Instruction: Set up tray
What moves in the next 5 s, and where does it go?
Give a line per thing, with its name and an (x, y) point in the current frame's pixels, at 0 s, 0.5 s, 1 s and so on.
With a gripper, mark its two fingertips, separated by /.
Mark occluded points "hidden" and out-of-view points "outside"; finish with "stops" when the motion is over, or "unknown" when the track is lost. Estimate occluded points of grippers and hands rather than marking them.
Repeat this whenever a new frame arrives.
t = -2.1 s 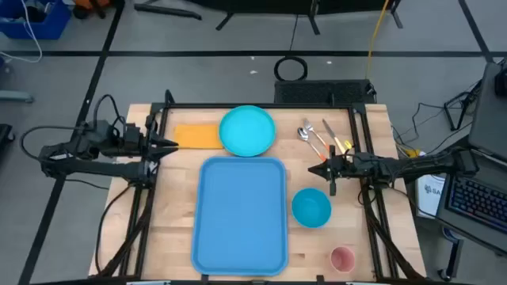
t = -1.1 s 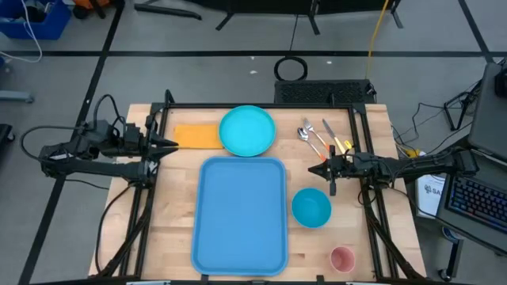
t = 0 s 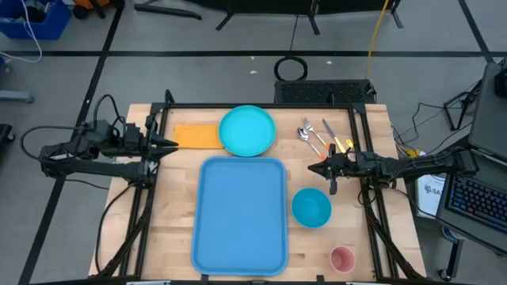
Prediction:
teal plate: (247, 131) (247, 131) (247, 131) (247, 131) (247, 131) (247, 131) (247, 131) (247, 131) (247, 131) (245, 129) (234, 120)
robot's left gripper: (181, 144)/(180, 148) (181, 143)/(180, 147) (212, 163)/(211, 166) (228, 157)/(228, 160) (234, 152)/(235, 155) (226, 148)/(227, 151) (228, 145)/(228, 151) (226, 144)/(226, 153) (228, 144)/(228, 152) (229, 145)/(229, 153) (231, 148)/(231, 148)

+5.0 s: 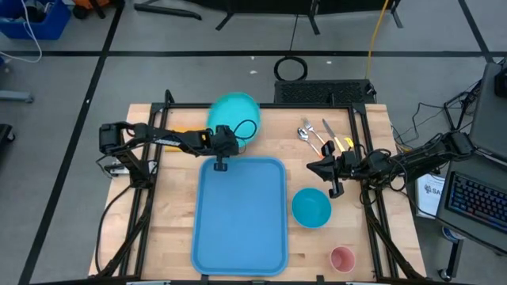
teal plate: (234, 120) (231, 120) (231, 134) (233, 169) (235, 191) (234, 200) (238, 209) (242, 212) stops
robot's left gripper: (231, 148)/(231, 148) (229, 146)/(229, 146) (225, 162)/(225, 163) (224, 195)/(224, 196) (221, 219)/(221, 219) (220, 229)/(220, 229) (222, 236)/(222, 236) (225, 241)/(224, 241) (227, 239)/(226, 241) (228, 238)/(227, 242) (232, 231)/(230, 237)

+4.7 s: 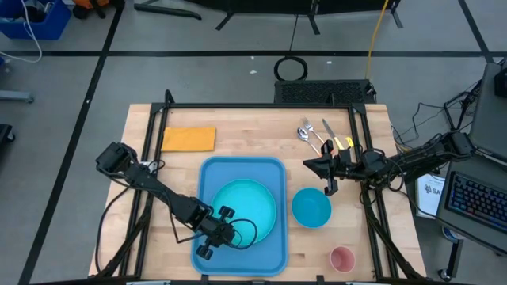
blue bowl: (311, 207) (311, 207) (311, 207) (311, 207) (311, 207) (311, 207) (307, 207) (301, 204) (292, 202) (272, 201) (252, 200)
robot's left gripper: (229, 237)/(226, 242) (234, 228)/(233, 232) (225, 215)/(225, 219) (211, 198)/(211, 202) stops
robot's right gripper: (303, 162)/(303, 162) (288, 179)/(288, 176) (284, 198)/(284, 189) (292, 217)/(292, 207) (298, 225)/(299, 216) (297, 230)/(298, 221) (298, 228)/(298, 226) (298, 224)/(298, 224) (290, 217)/(290, 217) (275, 217)/(275, 217) (255, 221)/(255, 221)

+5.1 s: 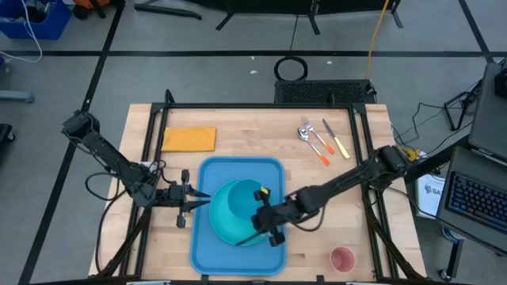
blue bowl: (248, 199) (246, 204) (244, 208) (241, 211) stops
robot's left gripper: (211, 198)/(210, 202) (211, 198)/(210, 203) (211, 198)/(210, 203) (211, 198)/(210, 203) (211, 198)/(210, 203) (211, 198)/(210, 203) (211, 198)/(210, 203) (211, 198)/(210, 203) (214, 191)/(214, 195) (217, 182)/(217, 186) (219, 178)/(219, 182)
robot's right gripper: (252, 221)/(252, 221) (251, 227)/(251, 227) (249, 229)/(249, 229) (250, 232)/(249, 231) (248, 233)/(247, 232) (248, 233)/(247, 231) (253, 228)/(252, 226) (280, 240)/(280, 238) (297, 246)/(298, 241) (313, 252)/(318, 245) (323, 258)/(329, 253)

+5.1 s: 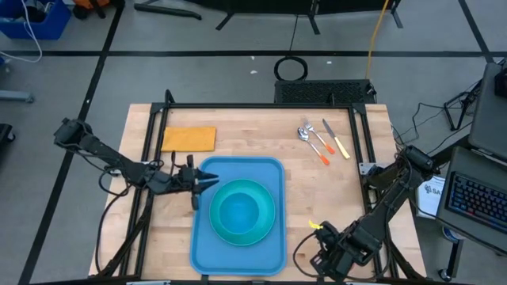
pink cup: hidden hidden hidden hidden hidden hidden hidden hidden (283, 234) (279, 240) (278, 244)
robot's right gripper: (325, 258)/(331, 252) (330, 261)/(337, 257) (328, 264)/(335, 260) (330, 267)/(334, 264) (334, 263)/(334, 263) (325, 252)/(325, 252) (311, 239)/(311, 239) (299, 238)/(299, 238) (288, 243)/(288, 243) (284, 251)/(284, 251) (281, 254)/(281, 254)

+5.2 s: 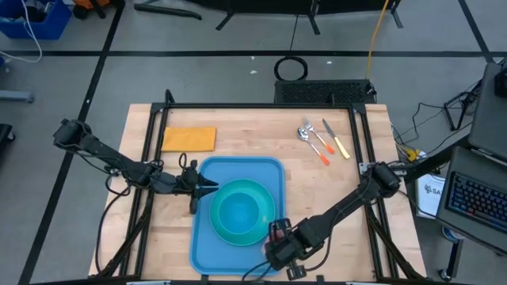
robot's right gripper: (282, 253)/(282, 253) (279, 256)/(279, 256) (283, 259)/(283, 258) (283, 257)/(283, 257) (285, 252)/(284, 252) (287, 253)/(286, 251) (280, 260)/(279, 255) (276, 266)/(273, 257) (275, 265)/(272, 257) (268, 258)/(267, 249) (265, 236)/(265, 233)

